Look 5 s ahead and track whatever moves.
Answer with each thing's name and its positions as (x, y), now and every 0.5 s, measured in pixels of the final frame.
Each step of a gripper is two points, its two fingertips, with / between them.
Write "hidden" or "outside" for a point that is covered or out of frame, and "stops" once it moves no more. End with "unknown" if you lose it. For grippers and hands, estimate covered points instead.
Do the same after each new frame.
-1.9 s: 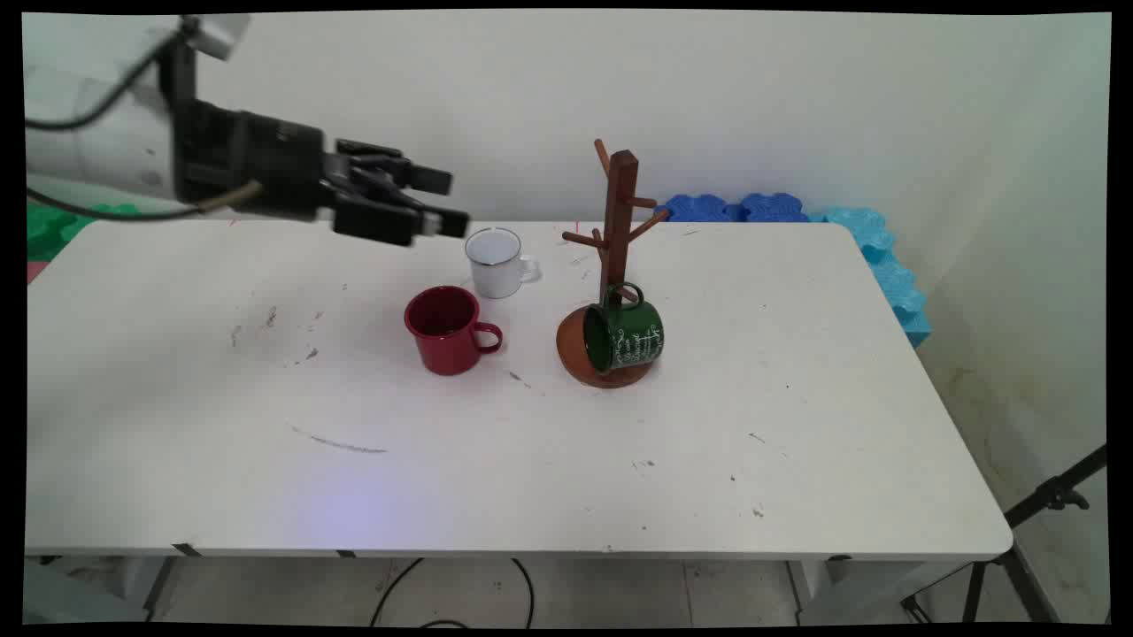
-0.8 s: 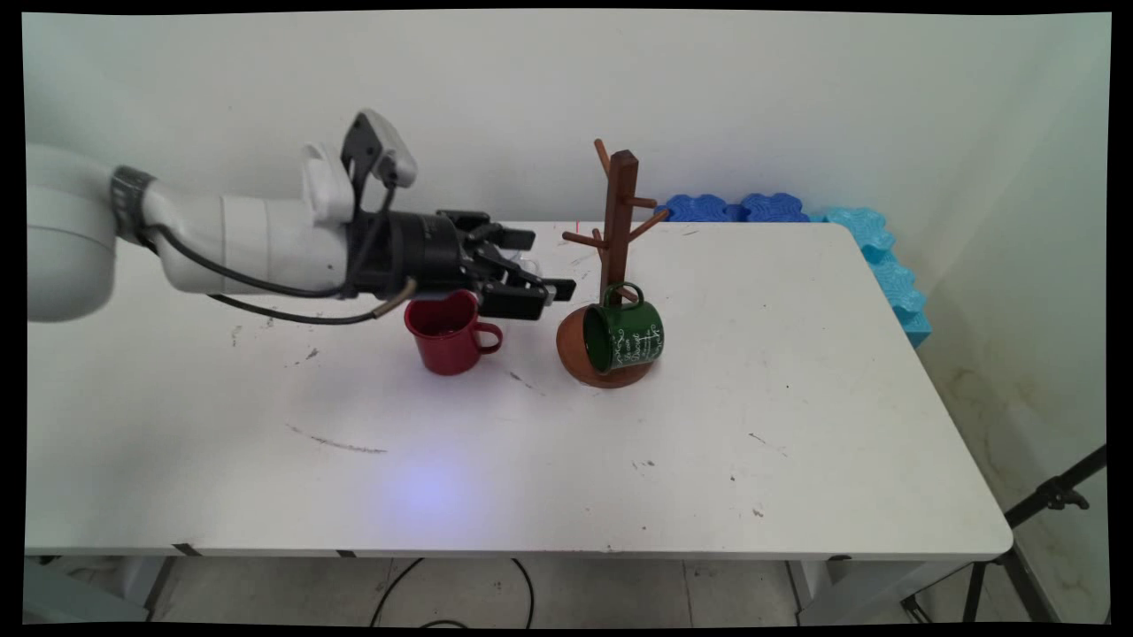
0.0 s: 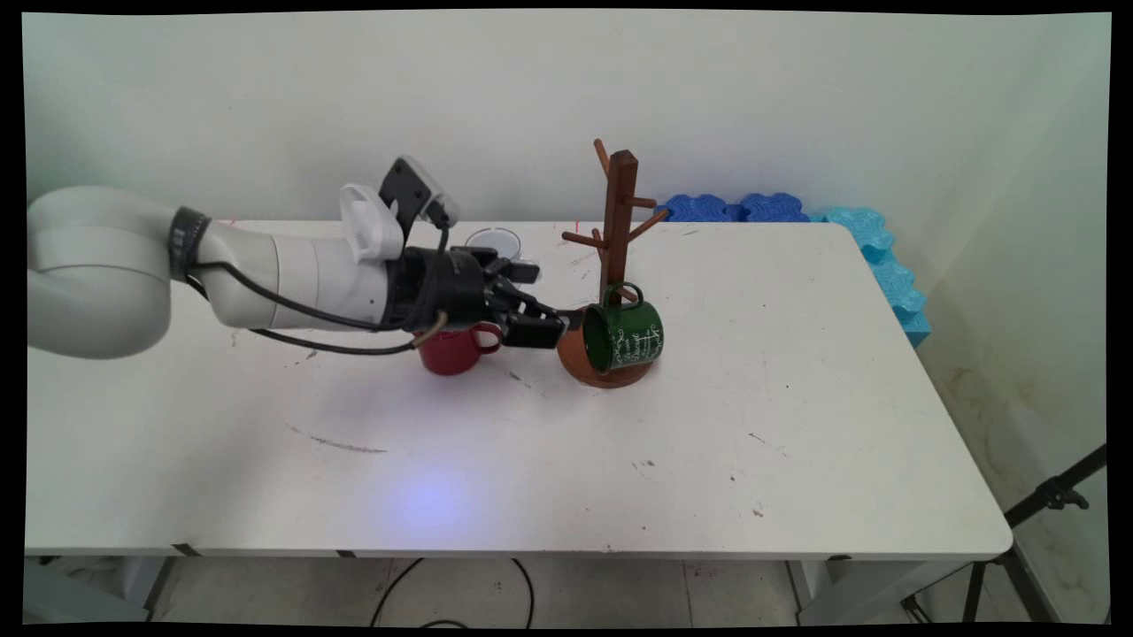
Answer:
green patterned mug: (623, 334) (623, 334) (623, 334) (623, 334) (623, 334) (623, 334) (623, 334) (623, 334) (623, 334) (635, 328) (648, 327)
black robot gripper: (584, 318)/(538, 274) (589, 339)/(546, 292) (594, 365)/(553, 317) (603, 380)/(563, 332) (615, 382)/(573, 336) (629, 380)/(589, 337) (643, 377)/(606, 335) (654, 372)/(618, 330) (662, 364)/(627, 326) (651, 351)/(644, 342) (658, 354)/(651, 345)

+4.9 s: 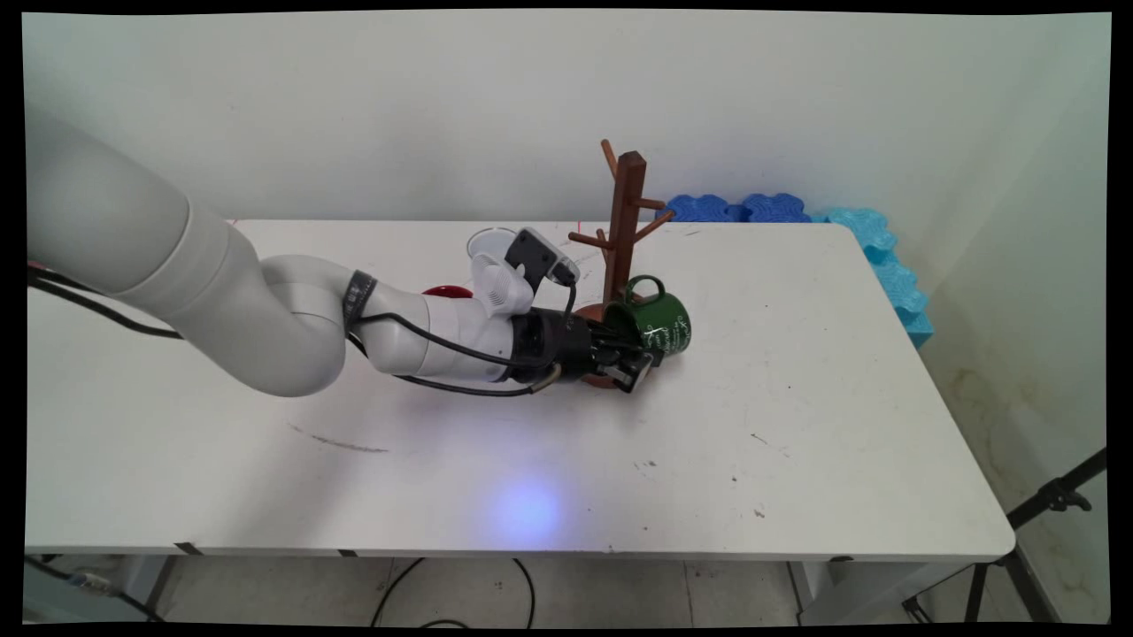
green patterned mug: (646, 326) (654, 332) (658, 339) (639, 344) (613, 340) (583, 337) (545, 332) (486, 309) (434, 307) (409, 331) (415, 357)
black robot gripper: (659, 352)/(651, 343) (655, 358)/(649, 349) (649, 363)/(644, 354) (628, 365)/(624, 356) (601, 360)/(598, 351) (573, 361)/(570, 351) (531, 356)/(530, 346) (471, 331)/(472, 322) (418, 329)/(421, 320) (390, 352)/(395, 343) (397, 379)/(402, 370)

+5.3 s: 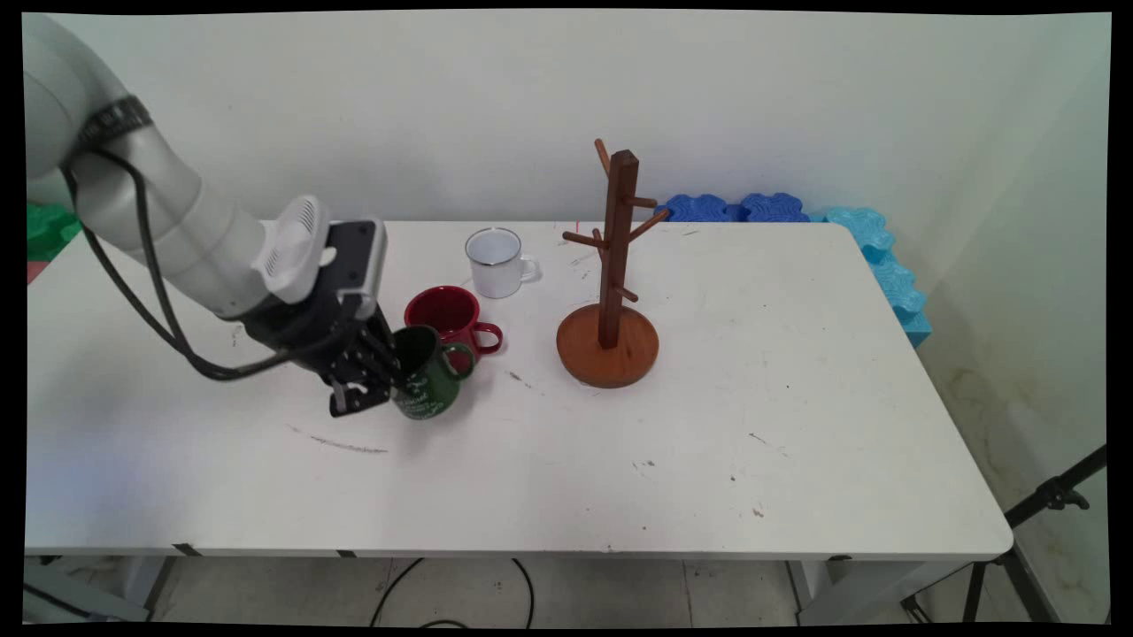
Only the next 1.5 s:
green patterned mug: (423, 370) (435, 386) (441, 394) (446, 400)
black robot gripper: (407, 391)/(411, 382) (419, 409)/(422, 400) (427, 418)/(430, 409) (434, 425)/(437, 416)

